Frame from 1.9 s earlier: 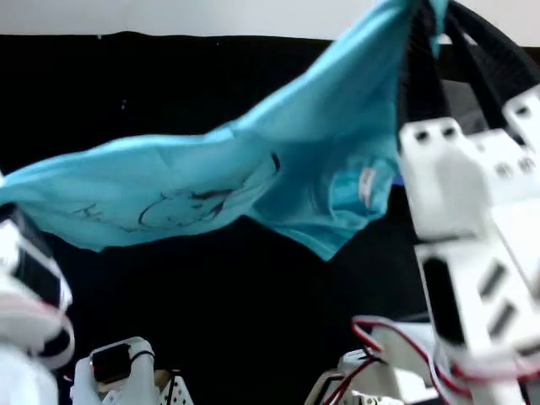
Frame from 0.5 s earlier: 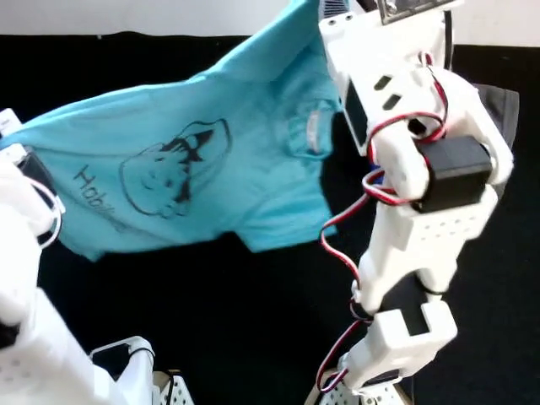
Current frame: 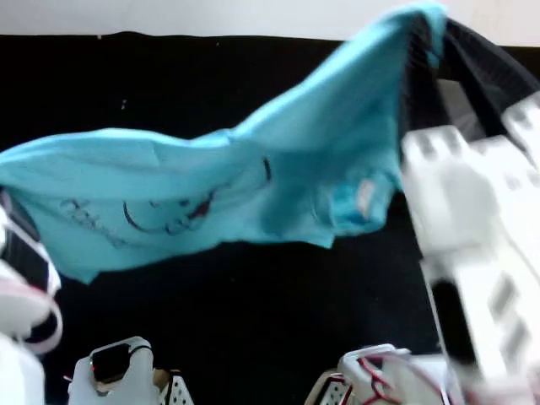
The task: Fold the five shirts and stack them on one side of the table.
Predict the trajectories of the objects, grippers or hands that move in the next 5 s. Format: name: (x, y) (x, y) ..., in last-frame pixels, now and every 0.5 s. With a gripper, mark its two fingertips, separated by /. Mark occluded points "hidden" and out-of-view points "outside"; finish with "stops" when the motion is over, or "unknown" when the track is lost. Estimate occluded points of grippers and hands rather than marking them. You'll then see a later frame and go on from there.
turquoise T-shirt: (236, 170) (247, 215) (221, 195) (213, 189) (219, 202) (221, 213) (228, 225) (237, 232) stops
left gripper: (3, 186)/(0, 181) (22, 210)/(14, 204) (48, 165)/(39, 162) (67, 155)/(59, 154) (83, 171)/(75, 170) (74, 195)/(67, 193) (82, 240)/(74, 238) (97, 273)/(89, 271) (105, 285)/(92, 284) (94, 259)/(70, 261) (83, 233)/(48, 238)
right gripper: (419, 16)/(439, 19) (428, 40)/(447, 43) (339, 26)/(351, 25) (305, 67)/(314, 66) (298, 112)/(306, 111) (308, 140)/(316, 138) (321, 173)/(330, 171) (335, 216)/(343, 214) (340, 227)/(352, 225) (336, 219)/(355, 215) (332, 210)/(359, 206)

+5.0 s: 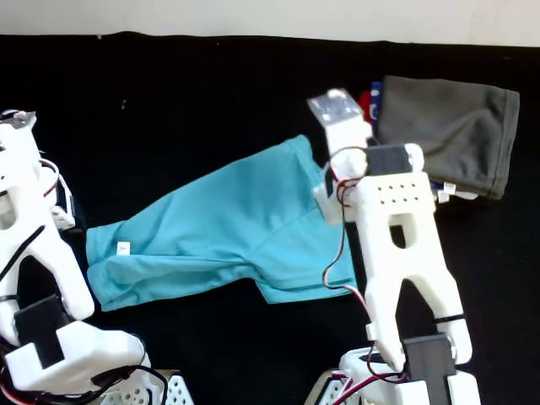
turquoise T-shirt: (236, 233) (235, 233) (234, 232) (233, 232) (233, 232) (233, 229) (234, 222) (235, 217) stops
left gripper: (83, 233)/(48, 238) (80, 227)/(49, 232) (77, 222)/(50, 227) (80, 222)/(55, 227) (93, 231)/(72, 234) (101, 231)/(87, 232) (97, 217)/(85, 218) (98, 211)/(85, 212) (112, 248)/(87, 247) (103, 264)/(75, 263) (111, 259)/(92, 257)
right gripper: (332, 210)/(359, 206) (317, 191)/(343, 186) (302, 172)/(328, 167) (284, 160)/(313, 153) (271, 167)/(297, 159) (273, 175)/(287, 170) (277, 164)/(291, 159) (284, 150)/(300, 146) (304, 154)/(331, 149) (315, 188)/(343, 181) (317, 212)/(343, 203)

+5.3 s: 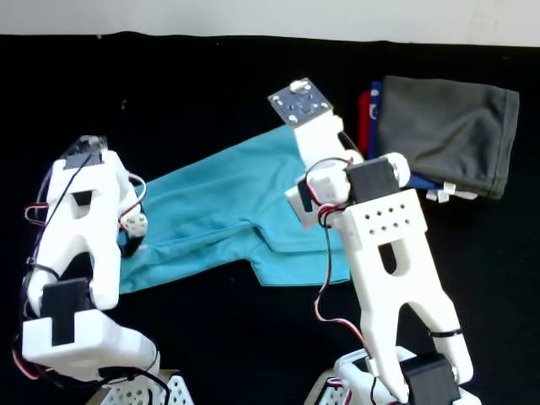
turquoise T-shirt: (235, 217) (234, 218) (233, 219) (231, 216) (224, 214) stops
left gripper: (127, 255)/(116, 251) (119, 267)/(109, 266) (104, 273)/(93, 269) (103, 266)/(90, 262) (81, 226)/(55, 233) (101, 246)/(66, 255) (118, 269)/(80, 279) (108, 267)/(76, 275) (98, 265)/(72, 272) (96, 266)/(71, 273) (95, 258)/(68, 265)
right gripper: (317, 219)/(342, 210) (317, 219)/(342, 210) (317, 219)/(342, 210) (317, 219)/(342, 210) (317, 219)/(342, 210) (317, 219)/(342, 210) (317, 219)/(342, 210) (317, 219)/(342, 210) (317, 219)/(342, 210) (312, 220)/(337, 211) (295, 220)/(319, 211)

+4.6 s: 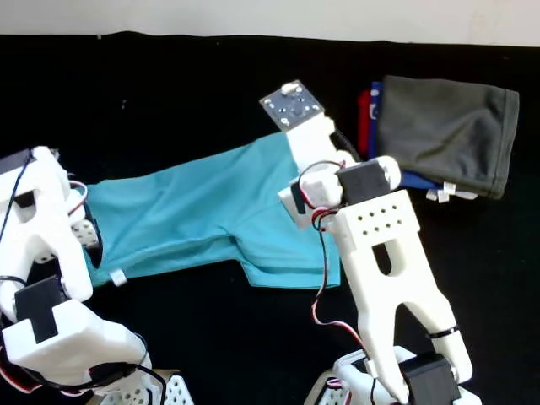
turquoise T-shirt: (224, 214) (224, 214) (224, 214) (221, 216) (219, 218) (218, 219) (218, 219) (217, 219) (216, 219) (212, 213) (204, 205)
left gripper: (97, 267)/(71, 273) (94, 256)/(67, 263) (100, 272)/(79, 271) (100, 272)/(79, 271) (100, 272)/(79, 271) (100, 272)/(79, 271) (100, 275)/(81, 273) (101, 278)/(86, 276) (103, 281)/(91, 279) stops
right gripper: (310, 220)/(335, 211) (292, 220)/(316, 211) (290, 250)/(309, 241) (313, 261)/(330, 255) (323, 271)/(340, 265) (329, 287)/(346, 281) (332, 278)/(354, 270) (311, 286)/(327, 278) (289, 294)/(300, 287) (294, 260)/(303, 254) (290, 201)/(299, 197)

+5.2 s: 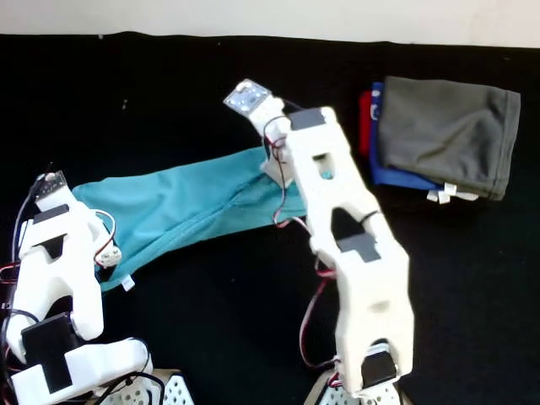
left gripper: (104, 282)/(92, 279) (104, 282)/(92, 279) (104, 282)/(92, 279) (104, 282)/(92, 279) (104, 282)/(92, 279) (104, 282)/(92, 279) (104, 282)/(92, 279) (104, 282)/(92, 279) (104, 282)/(92, 279) (100, 272)/(86, 271) (99, 249)/(69, 259)
right gripper: (284, 175)/(293, 171) (289, 156)/(297, 153) (285, 178)/(304, 170) (284, 165)/(308, 157) (225, 207)/(251, 193) (207, 231)/(233, 213) (202, 229)/(229, 211) (202, 230)/(228, 213) (205, 242)/(231, 224) (211, 207)/(238, 190) (246, 179)/(274, 165)

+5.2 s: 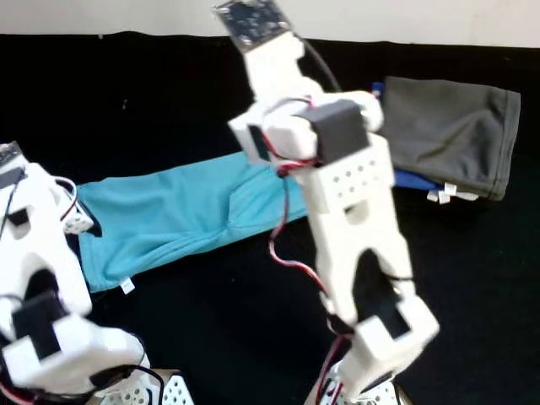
turquoise T-shirt: (201, 204) (201, 204) (148, 214) (115, 219) (121, 215) (155, 207) (168, 207) (169, 207) (170, 207) (171, 206) (173, 203)
left gripper: (100, 236)/(59, 253) (104, 231)/(65, 248) (40, 241)/(23, 250) (14, 247)/(5, 253) (67, 218)/(58, 221) (175, 174)/(166, 173) (217, 176)/(206, 174) (222, 176)/(207, 172) (228, 175)/(208, 170) (226, 169)/(205, 164) (211, 155)/(197, 153)
right gripper: (267, 172)/(296, 160) (317, 191)/(347, 184) (336, 217)/(364, 210) (350, 230)/(377, 224) (357, 257)/(383, 253) (361, 306)/(382, 303) (364, 322)/(379, 319) (364, 320)/(378, 317) stops

